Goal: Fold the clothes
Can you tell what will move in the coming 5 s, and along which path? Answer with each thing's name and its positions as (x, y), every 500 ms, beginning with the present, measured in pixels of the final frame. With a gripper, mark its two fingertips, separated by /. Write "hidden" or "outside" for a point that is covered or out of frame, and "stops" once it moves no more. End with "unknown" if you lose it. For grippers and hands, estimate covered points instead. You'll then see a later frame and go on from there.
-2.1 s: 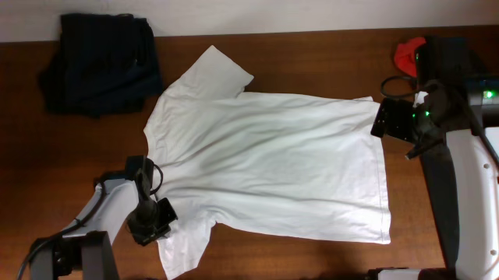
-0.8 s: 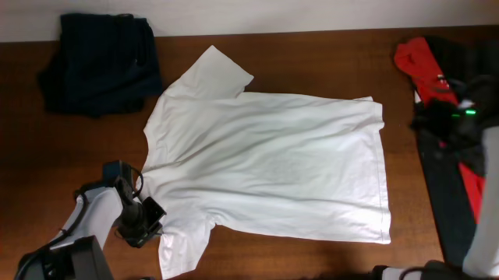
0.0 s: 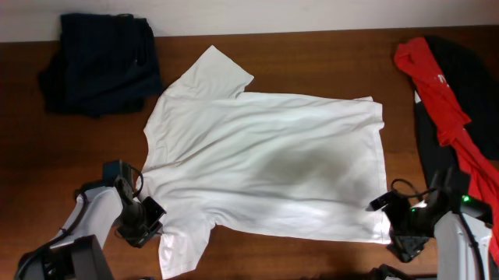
white t-shirt: (259, 162) (259, 162) (263, 155) (262, 141) (262, 135) (262, 133) (261, 132) (259, 135) (255, 142) (251, 148) (250, 149)
robot's left gripper: (160, 228)/(160, 228) (160, 228)/(160, 228) (156, 215)/(156, 215) (141, 178)/(141, 178) (133, 153)/(133, 153) (141, 137)/(146, 133) (155, 140)/(155, 140) (169, 157)/(169, 157) (137, 179)/(137, 179) (141, 137)/(167, 123) (151, 96)/(183, 95)
robot's right gripper: (368, 209)/(388, 245) (364, 223)/(377, 249) (381, 228)/(381, 228) (396, 189)/(396, 189) (387, 156)/(388, 156) (387, 144)/(391, 149) (380, 149)/(381, 149) (349, 159)/(349, 159) (367, 169)/(367, 169) (338, 108)/(366, 118) (327, 119)/(355, 130)

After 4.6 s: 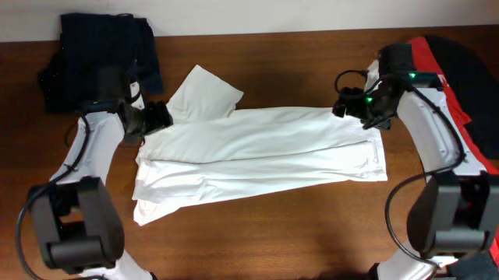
white t-shirt: (250, 149) (250, 149) (250, 148) (249, 146) (249, 146) (249, 148) (252, 156) (254, 165) (254, 172) stops
robot's left gripper: (143, 131)/(169, 119) (152, 100)/(183, 99) (168, 106)/(168, 106) (164, 99)/(164, 99) (164, 101)/(164, 101) (164, 101)/(164, 101) (157, 99)/(157, 99) (151, 159)/(151, 159) (148, 186)/(155, 184) (144, 165)/(166, 159) (173, 170)/(173, 170)
robot's right gripper: (334, 110)/(363, 120) (327, 121)/(355, 131) (329, 125)/(358, 136) (354, 97)/(392, 99) (346, 99)/(379, 100) (354, 107)/(364, 107) (374, 102)/(374, 102) (393, 138)/(393, 138) (387, 146)/(395, 148) (352, 133)/(381, 147) (337, 140)/(339, 141)

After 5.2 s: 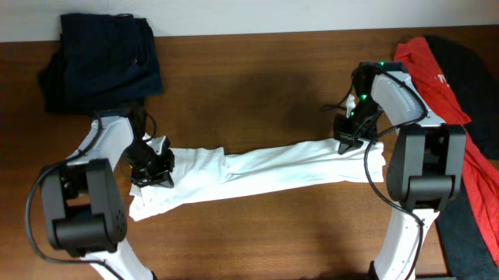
white t-shirt: (254, 172) (240, 178) (237, 178) (235, 178) (234, 179) (235, 179) (236, 180) (233, 180) stops
robot's left gripper: (171, 184)/(171, 184) (138, 202)/(138, 202) (85, 178)/(117, 158) (89, 171)/(121, 150) (90, 171)/(121, 149) (90, 170)/(121, 149) (92, 168)/(122, 147) stops
robot's right gripper: (339, 153)/(340, 153) (345, 164)/(345, 164) (379, 121)/(418, 130) (364, 141)/(392, 152) (333, 160)/(350, 169) (378, 157)/(379, 157) (299, 158)/(300, 158) (244, 177)/(261, 173) (281, 152)/(295, 151) (261, 172)/(265, 171) (240, 179)/(243, 178)

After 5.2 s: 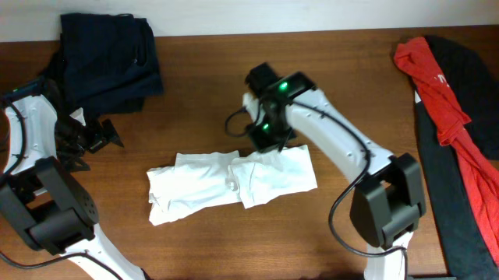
white t-shirt: (232, 180) (232, 180) (232, 180) (232, 180) (232, 180) (232, 180) (227, 180) (214, 177) (207, 166) (226, 166) (235, 168)
robot's left gripper: (92, 166)/(122, 145) (92, 166)/(122, 145) (92, 167)/(122, 145) (91, 165)/(122, 144) (131, 175)/(154, 155) (138, 194)/(163, 175) (161, 193)/(175, 185) (152, 186)/(152, 186) (170, 144)/(170, 144) (236, 151)/(240, 151) (232, 163)/(248, 164)
robot's right gripper: (262, 148)/(265, 147) (270, 159)/(273, 158) (252, 172)/(254, 171) (238, 150)/(249, 149) (343, 97)/(377, 110) (348, 97)/(382, 111) (348, 97)/(382, 111) (348, 98)/(382, 111) (347, 98)/(381, 112) (318, 99)/(353, 108) (317, 99)/(352, 107)

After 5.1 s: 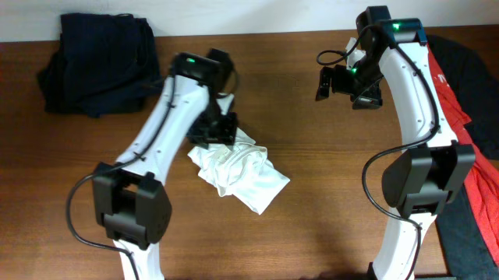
white t-shirt: (238, 168) (238, 168) (238, 168) (240, 172) (249, 178) (255, 183) (255, 183) (258, 184) (271, 188) stops
robot's left gripper: (210, 147)/(232, 148) (223, 147)/(247, 157) (225, 156)/(243, 164) (230, 162)/(230, 162) (257, 180)/(260, 182) (237, 153)/(270, 166) (159, 124)/(191, 120) (154, 122)/(190, 117) (144, 124)/(182, 119) (185, 144)/(215, 142) (229, 170)/(251, 175)
robot's right gripper: (317, 99)/(352, 106) (317, 98)/(352, 106) (317, 99)/(352, 107) (317, 99)/(352, 107) (317, 99)/(352, 107) (331, 100)/(363, 112) (264, 138)/(264, 138) (257, 187)/(257, 187) (298, 200)/(299, 200) (317, 122)/(349, 130) (341, 114)/(371, 131)

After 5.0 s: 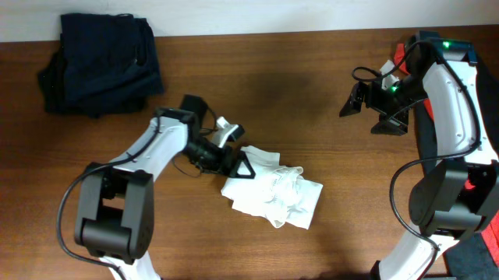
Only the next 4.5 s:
white t-shirt: (271, 188) (272, 189) (272, 189) (273, 190) (275, 191) (278, 192) (230, 144) (183, 97) (148, 71) (116, 51)
robot's left gripper: (229, 170)/(251, 175) (230, 182)/(253, 185) (214, 164)/(241, 168) (233, 180)/(259, 188) (232, 183)/(254, 188) (236, 183)/(261, 187) (243, 180)/(243, 180) (158, 106)/(159, 106) (104, 36)/(105, 36) (64, 51)/(65, 51)
robot's right gripper: (341, 114)/(371, 131) (341, 119)/(371, 133) (342, 118)/(374, 132) (343, 118)/(374, 131) (343, 118)/(374, 131) (343, 118)/(375, 131) (343, 118)/(375, 131) (343, 120)/(375, 134) (343, 126)/(375, 140) (343, 128)/(376, 143)

